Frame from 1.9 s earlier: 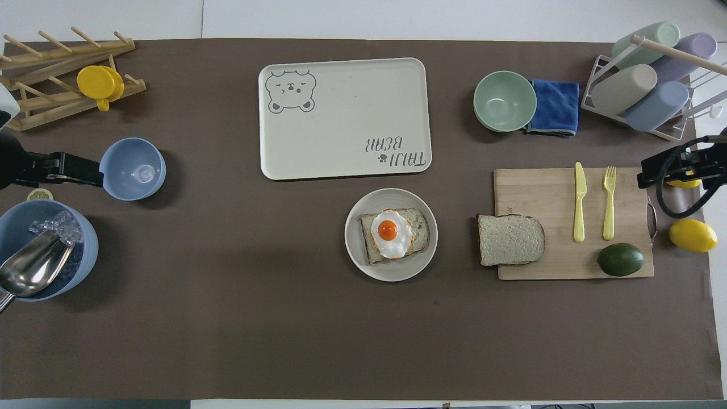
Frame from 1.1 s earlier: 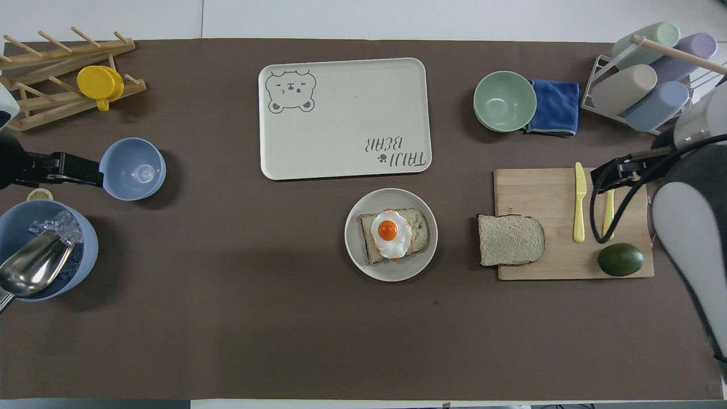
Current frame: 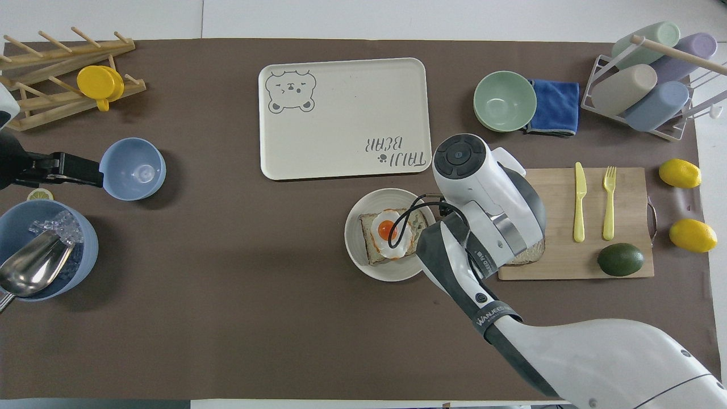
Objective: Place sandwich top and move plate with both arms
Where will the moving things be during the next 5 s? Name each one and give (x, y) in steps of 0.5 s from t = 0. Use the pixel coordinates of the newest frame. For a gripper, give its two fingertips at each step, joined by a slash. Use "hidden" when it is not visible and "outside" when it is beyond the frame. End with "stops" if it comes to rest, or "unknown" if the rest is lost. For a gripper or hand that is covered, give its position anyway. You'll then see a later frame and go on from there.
plain bread slice: (510, 240) hidden (510, 240) (510, 240) (515, 239) (463, 235) (407, 234) stops
robot's left gripper: (96, 178)/(35, 179) (96, 178)/(35, 179) (96, 178)/(35, 179) (96, 178)/(35, 179) (96, 178)/(35, 179) (96, 178)/(35, 179) (96, 178)/(35, 179) (95, 178)/(34, 179) (80, 178)/(19, 182) (82, 180)/(21, 183) (90, 183)/(31, 188)
robot's right gripper: (502, 220)/(460, 216) (504, 236)/(462, 233) (506, 235)/(466, 239) (513, 236)/(475, 241) (504, 239)/(494, 240) (477, 235)/(472, 235) (419, 233)/(415, 234) (395, 234)/(391, 234) (392, 234)/(379, 233) (391, 232)/(350, 228) (437, 196)/(389, 186)

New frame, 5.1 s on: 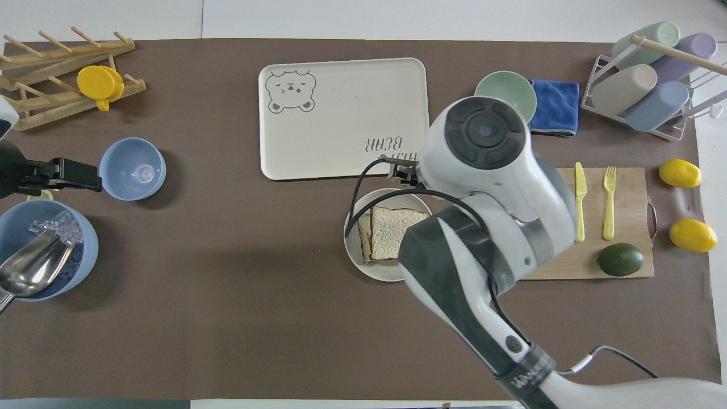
plain bread slice: (402, 233) (402, 233) (402, 233) (402, 233) (402, 233) (402, 233) (402, 233) (402, 233) (401, 235) (396, 228) (374, 181)
round white plate: (391, 234) (391, 234) (391, 234) (391, 234) (391, 234) (391, 234) (391, 234) (391, 234) (390, 236) (385, 230) (363, 186)
bread slice with fried egg: (392, 236) (392, 236) (392, 236) (392, 236) (392, 236) (392, 236) (392, 236) (392, 237) (391, 237) (386, 231) (362, 188)
robot's left gripper: (95, 183)/(36, 188) (214, 185)/(165, 194) (310, 201)/(270, 209) (337, 212)/(300, 219) (346, 221)/(312, 227) (355, 230)/(322, 234) (350, 234)/(334, 236) (352, 238)/(338, 240) (346, 239)/(345, 239) (344, 239)/(343, 239) (318, 198)/(317, 198)
robot's right gripper: (458, 190)/(409, 181) (581, 198)/(523, 194) (662, 212)/(598, 212) (638, 209)/(579, 211) (648, 209)/(588, 209) (671, 208)/(610, 208) (683, 203)/(622, 205) (695, 202)/(633, 203) stops

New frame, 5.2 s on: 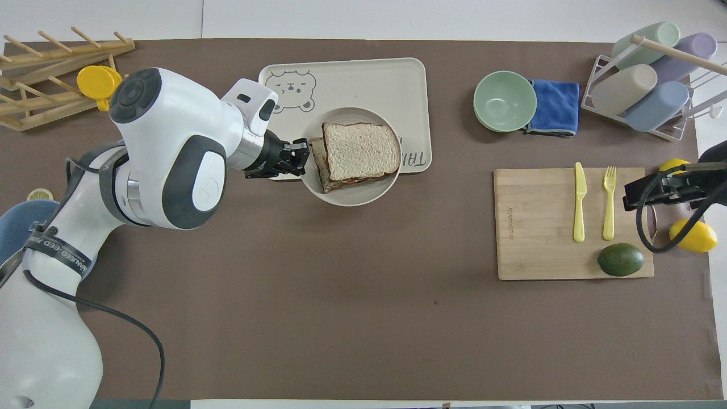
plain bread slice: (361, 151) (352, 115) (349, 117) (352, 122) stops
round white plate: (350, 157) (344, 120) (340, 122) (342, 126) stops
bread slice with fried egg: (349, 160) (342, 125) stops
robot's left gripper: (301, 168)/(300, 169) (296, 132)/(295, 133) (295, 128)/(294, 129) (298, 132)/(297, 132) (306, 126)/(280, 133) (273, 113)/(236, 126) (190, 109)/(145, 124) (139, 124)/(86, 139) (93, 182)/(32, 190) (113, 194)/(50, 198) (101, 188)/(36, 191)

